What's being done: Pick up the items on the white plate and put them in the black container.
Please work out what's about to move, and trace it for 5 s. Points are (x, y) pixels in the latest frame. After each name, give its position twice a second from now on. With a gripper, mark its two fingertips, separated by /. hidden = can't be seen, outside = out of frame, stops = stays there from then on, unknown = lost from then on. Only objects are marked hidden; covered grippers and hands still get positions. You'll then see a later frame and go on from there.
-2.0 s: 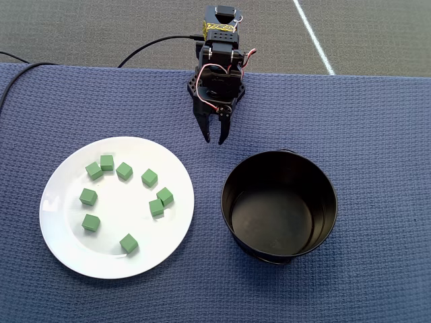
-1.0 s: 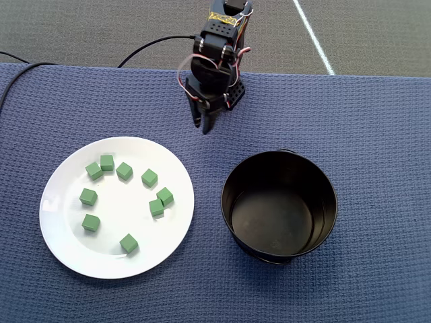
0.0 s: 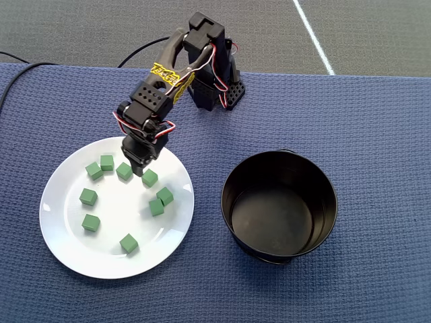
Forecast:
green cube: (150, 178) (150, 178) (157, 179) (193, 181) (262, 217) (282, 217) (286, 208) stops
green cube: (165, 196) (165, 196) (165, 196) (165, 196) (165, 196) (165, 196) (165, 196) (165, 196) (164, 196) (178, 189) (261, 170)
black robot gripper: (145, 164)/(139, 176) (148, 169)/(141, 181) (157, 172)/(151, 184) (194, 172)/(193, 180) (258, 199)/(276, 209) (223, 197)/(246, 208) (169, 188)/(193, 201) (152, 188)/(172, 205) (154, 190)/(172, 207) (172, 185)/(183, 197) (253, 166)/(272, 175)

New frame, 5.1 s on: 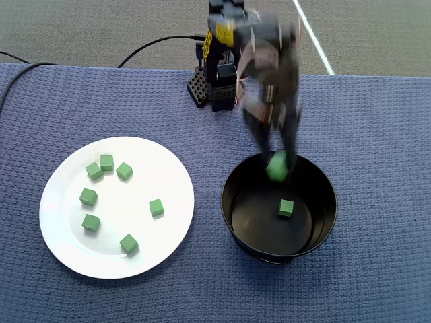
green cube: (286, 208) (295, 210) stops
green cube: (278, 166) (258, 189) (255, 194) stops
green cube: (156, 207) (156, 207) (156, 207) (156, 207) (156, 208) (155, 209) (225, 183) (287, 173) (277, 199) stops
black robot gripper: (269, 162)/(290, 171) (241, 162)/(264, 179) (163, 168)/(164, 188) (147, 190)/(151, 211) (155, 199)/(161, 217) (157, 201)/(162, 215) (222, 175)/(234, 185) (274, 160)/(296, 170) (201, 184)/(212, 201) (124, 199)/(112, 218) (129, 214)/(117, 231)

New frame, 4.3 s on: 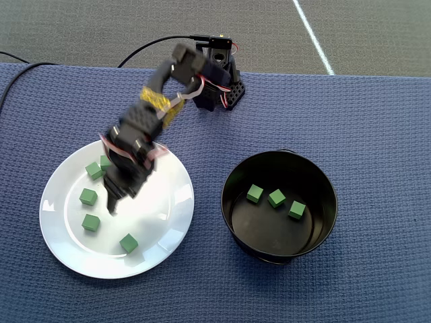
green cube: (129, 244) (130, 243) (131, 242) (134, 240) (187, 196) (261, 185) (283, 192) (287, 196) (287, 196) (287, 196) hidden
green cube: hidden hidden hidden hidden (124, 171) (124, 171) (124, 171) (124, 171) (125, 171) (147, 175) (198, 185)
black robot gripper: (122, 193)/(110, 213) (127, 208)/(115, 226) (132, 223)/(119, 239) (136, 232)/(124, 245) (184, 186)/(175, 198) (253, 181)/(260, 192) (173, 155)/(161, 161) (133, 151)/(107, 161) (135, 160)/(113, 172) (151, 168)/(138, 178) (197, 180)/(194, 191)

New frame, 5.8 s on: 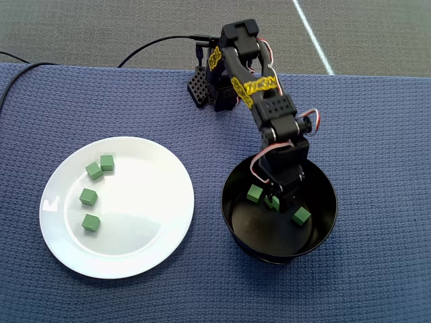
green cube: (280, 203) (277, 213) (277, 213) (277, 213) (277, 213) (277, 213) (277, 213) (277, 213) (279, 211) stops
green cube: (107, 163) (107, 163) (107, 163) (107, 163) (107, 163) (107, 163) (96, 148) (197, 161) (251, 210) (261, 238) (256, 244)
black robot gripper: (271, 201)/(284, 211) (220, 165)/(232, 181) (132, 133)/(130, 147) (118, 148)/(118, 165) (113, 152)/(113, 170) (109, 157)/(107, 176) (98, 143)/(96, 158) (197, 154)/(198, 166) (252, 188)/(262, 204) (193, 165)/(189, 177) (118, 136)/(94, 143)

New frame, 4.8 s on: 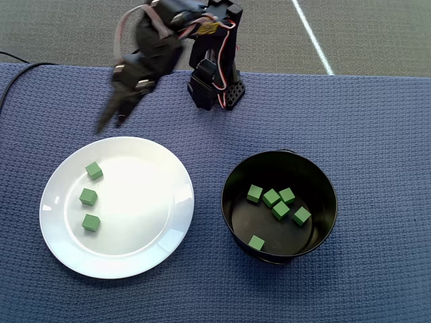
green cube: (94, 171) (94, 171) (94, 171) (99, 169) (106, 164) (107, 163) (111, 161) (147, 167) (231, 186) (299, 201) (299, 201)
black robot gripper: (119, 127)/(97, 133) (117, 149)/(90, 157) (115, 168)/(84, 176) (118, 169)/(94, 178) (117, 167)/(100, 173) (116, 162)/(91, 169) (119, 157)/(103, 164) (133, 156)/(119, 166) (162, 161)/(151, 175) (177, 166)/(168, 184) (141, 176)/(128, 195)

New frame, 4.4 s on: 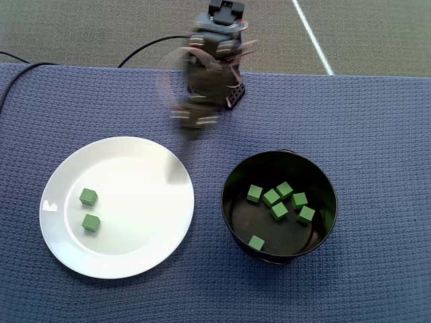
green cube: (88, 197) (88, 197) (88, 197) (89, 196) (93, 190) (157, 166) (276, 187) (245, 229) stops
green cube: (91, 223) (91, 223) (91, 223) (91, 223) (91, 223) (91, 223) (91, 223) (91, 223) (90, 221) (87, 214) (84, 206)
black robot gripper: (185, 164)/(176, 182) (149, 174)/(136, 193) (113, 184)/(95, 205) (98, 188)/(83, 206) (98, 187)/(89, 199) (160, 160)/(155, 172) (271, 169)/(284, 186) (212, 173)/(214, 192) (102, 192)/(88, 213) (96, 193)/(82, 210) (90, 193)/(76, 208)

